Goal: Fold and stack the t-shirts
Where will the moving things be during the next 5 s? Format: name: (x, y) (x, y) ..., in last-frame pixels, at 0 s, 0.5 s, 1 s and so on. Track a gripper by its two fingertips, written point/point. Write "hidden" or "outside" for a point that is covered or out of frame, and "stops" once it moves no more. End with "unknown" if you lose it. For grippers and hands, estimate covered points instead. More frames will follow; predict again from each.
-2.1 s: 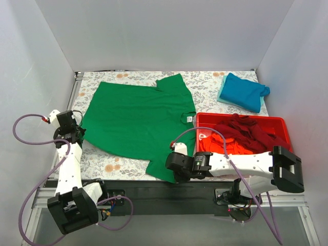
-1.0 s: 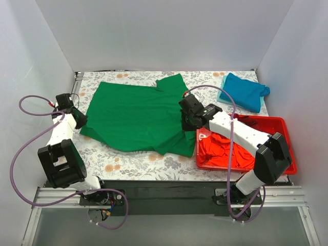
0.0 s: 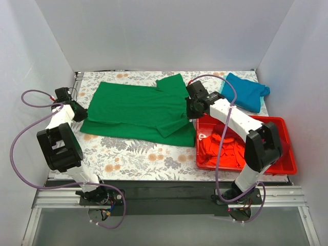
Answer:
green t-shirt: (140, 111) (140, 111) (140, 111) (140, 111) (140, 111) (141, 115) (144, 123) stops
robot's left gripper: (88, 115)/(88, 115) (88, 117)/(89, 107) (103, 119)/(106, 103) (114, 124)/(117, 109) (115, 127)/(117, 112) (114, 128)/(116, 113) (109, 135)/(110, 119) (101, 127)/(105, 110) (104, 131)/(110, 115) stops
robot's right gripper: (190, 117)/(190, 117) (185, 112)/(188, 112) (176, 114)/(191, 113) (172, 140)/(186, 139) (171, 140)/(184, 138) (169, 144)/(182, 142) (168, 160)/(181, 158) (162, 153)/(174, 150) (158, 153)/(168, 150) (157, 151)/(166, 148) (159, 151)/(165, 149)

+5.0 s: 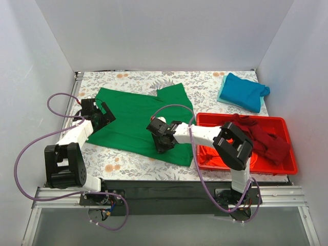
robot's left gripper: (106, 130)/(111, 115) (106, 130)/(111, 115) (106, 131)/(112, 115) (106, 131)/(112, 116) (107, 131)/(113, 116) (108, 132)/(114, 117) (108, 133)/(114, 118) (108, 136)/(114, 121) (107, 137)/(113, 122) (105, 137)/(111, 122) (102, 136)/(109, 121)
robot's right gripper: (159, 151)/(165, 149) (161, 146)/(161, 146) (160, 142)/(161, 142) (160, 143)/(163, 142) (160, 138)/(160, 138) (159, 132)/(160, 131) (156, 131)/(164, 128) (176, 150)/(184, 148) (173, 155)/(180, 154) (176, 160)/(182, 158) (177, 160)/(184, 159)

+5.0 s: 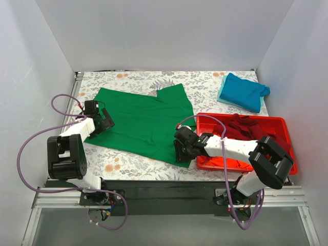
green t-shirt: (143, 125) (143, 125) (143, 125) (142, 126) (137, 132) (133, 139) stops
robot's left gripper: (103, 137)/(109, 122) (105, 122)/(111, 107) (121, 122)/(127, 108) (120, 128)/(125, 113) (115, 137)/(119, 122) (112, 146)/(115, 130) (109, 135)/(112, 118) (102, 111)/(109, 95) (98, 123)/(105, 108) stops
robot's right gripper: (176, 160)/(183, 159) (167, 146)/(175, 144) (160, 135)/(167, 133) (163, 143)/(169, 141) (160, 151)/(166, 149) (159, 159)/(165, 156) (161, 160)/(168, 158) (168, 115)/(176, 114) (174, 93)/(181, 92) (171, 97)/(178, 96) (171, 98)/(177, 97)

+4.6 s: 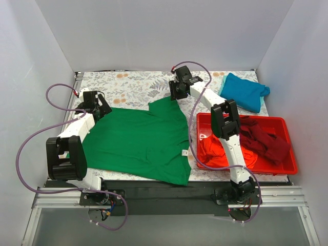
robot's left gripper: (98, 121)/(104, 106) (99, 121)/(105, 106) (100, 121)/(106, 106) (101, 121)/(106, 106) (101, 121)/(107, 105) (102, 121)/(107, 105) (101, 121)/(106, 106) (96, 112)/(99, 101) (90, 106)/(92, 98) (91, 104)/(93, 99) (91, 103)/(92, 102)
robot's right gripper: (171, 99)/(177, 98) (170, 97)/(176, 96) (169, 97)/(175, 97) (169, 97)/(175, 96) (172, 95)/(178, 94) (168, 96)/(173, 95) (169, 96)/(169, 96) (171, 101)/(171, 101) (170, 104)/(170, 104) stops

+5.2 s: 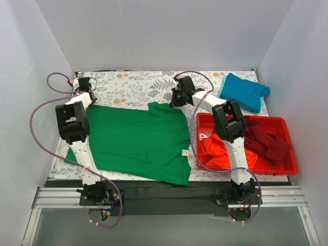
green t-shirt: (132, 141) (134, 138) (137, 128) (137, 130) (136, 135) (136, 137) (136, 139) stops
robot's left gripper: (91, 103)/(91, 103) (94, 100)/(94, 100) (95, 87)/(95, 87) (96, 101)/(96, 101) (89, 108)/(89, 108) (83, 106)/(83, 106) (86, 119)/(86, 119) (81, 123)/(81, 123) (79, 134)/(81, 122) (86, 131)/(90, 116) (97, 126)/(101, 112)
robot's right gripper: (171, 105)/(171, 105) (177, 93)/(177, 93) (176, 78)/(176, 78) (180, 94)/(180, 94) (179, 113)/(179, 113) (181, 122)/(181, 122) (180, 135)/(180, 135) (181, 143)/(181, 143) (181, 149)/(181, 149) (175, 147)/(183, 144) (165, 135)/(172, 133)

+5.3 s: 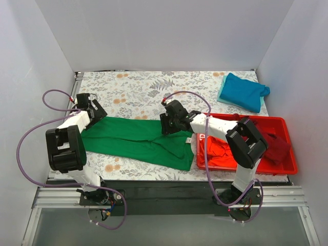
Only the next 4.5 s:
robot's left gripper: (98, 126)/(102, 112) (98, 126)/(102, 112) (98, 125)/(102, 112) (98, 125)/(102, 111) (98, 125)/(102, 111) (99, 125)/(103, 111) (102, 124)/(106, 111) (110, 123)/(115, 110) (104, 123)/(107, 110) (103, 124)/(107, 110)
robot's right gripper: (162, 132)/(168, 130) (160, 134)/(166, 133) (163, 138)/(163, 138) (156, 146)/(156, 146) (154, 152)/(154, 152) (147, 158)/(158, 155) (164, 143)/(174, 142) (180, 124)/(188, 125) (184, 120)/(191, 120) (180, 117)/(186, 117)

